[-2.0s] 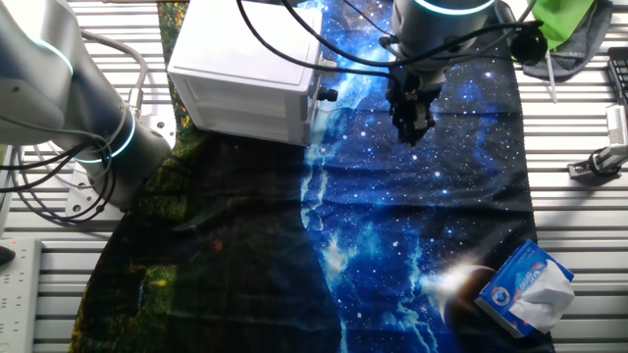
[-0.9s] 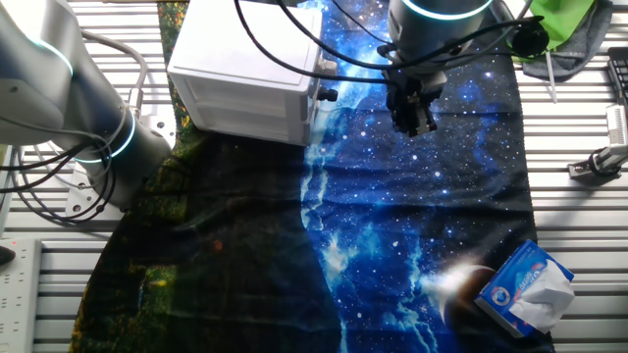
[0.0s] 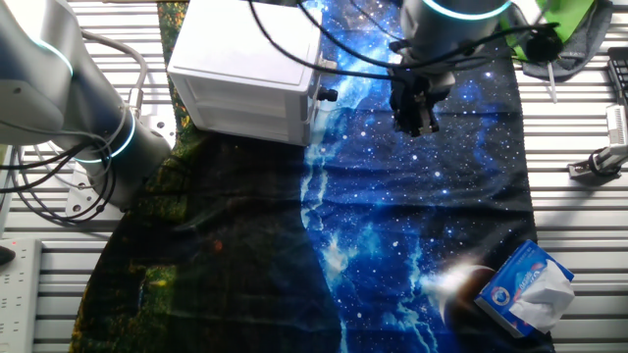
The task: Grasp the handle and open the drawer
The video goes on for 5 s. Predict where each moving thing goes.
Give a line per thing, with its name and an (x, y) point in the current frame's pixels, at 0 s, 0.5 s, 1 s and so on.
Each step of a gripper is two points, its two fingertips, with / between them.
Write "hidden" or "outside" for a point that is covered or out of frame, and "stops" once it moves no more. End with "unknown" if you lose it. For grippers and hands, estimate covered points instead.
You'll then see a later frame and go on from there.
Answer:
gripper: (398, 129)/(398, 129) (397, 130)/(397, 130) (406, 133)/(406, 133) (418, 133)/(418, 133) (450, 131)/(450, 131) (431, 109)/(431, 109) (405, 112)/(405, 112) (399, 117)/(399, 117) stops

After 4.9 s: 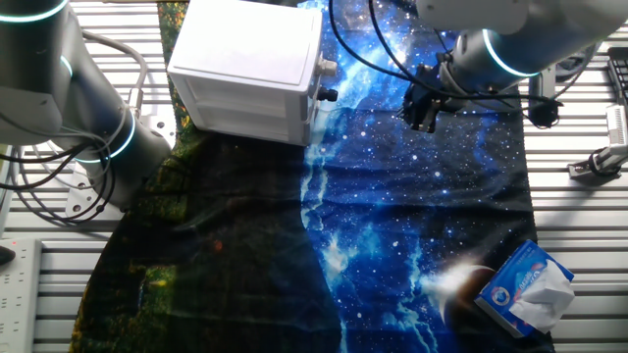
gripper: (399, 118)/(399, 118) (401, 117)/(401, 117) (400, 117)/(400, 117) (399, 117)/(399, 117) (400, 116)/(400, 116) (397, 108)/(397, 109) (380, 102)/(378, 111) (362, 102)/(361, 111) (354, 96)/(351, 112) (348, 94)/(344, 112) (340, 95)/(337, 113)

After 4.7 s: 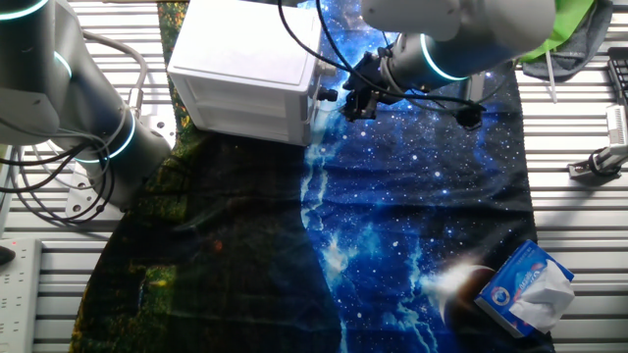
white drawer with black handle: (259, 95) (259, 95) (259, 95) (259, 95) (259, 95) (260, 95) (261, 95) (264, 96) (267, 96) (271, 97) (273, 97)

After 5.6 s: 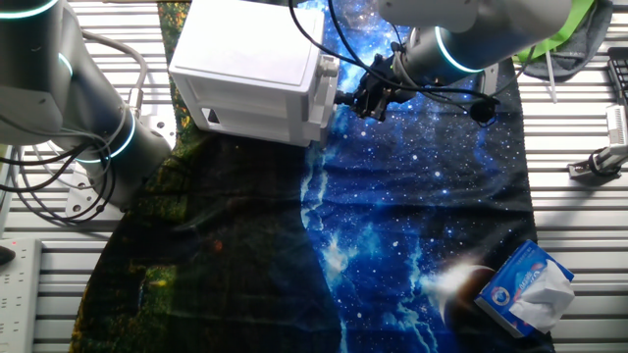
white drawer with black handle: (276, 97) (277, 97) (279, 97) (281, 98) (284, 98) (289, 99) (294, 101) (298, 102) stops
gripper: (355, 103)/(353, 111) (356, 103)/(354, 111) (359, 105)/(357, 112) (361, 106)/(360, 114) (363, 107)/(361, 115) (369, 108)/(367, 116) (375, 111)/(374, 119) (379, 112)/(377, 119) stops

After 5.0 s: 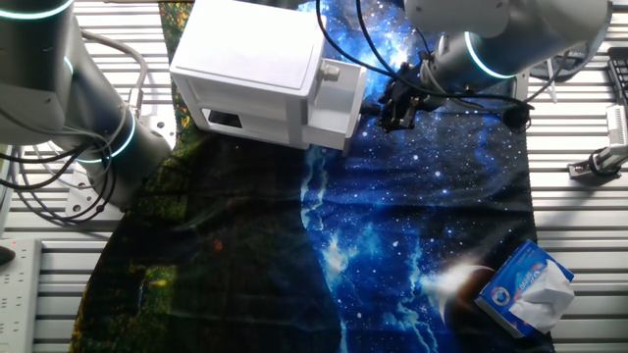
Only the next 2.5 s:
gripper: (380, 110)/(378, 122) (382, 104)/(379, 122) (382, 97)/(380, 115) (381, 98)/(381, 100) (377, 86)/(377, 86) (375, 79)/(375, 79)

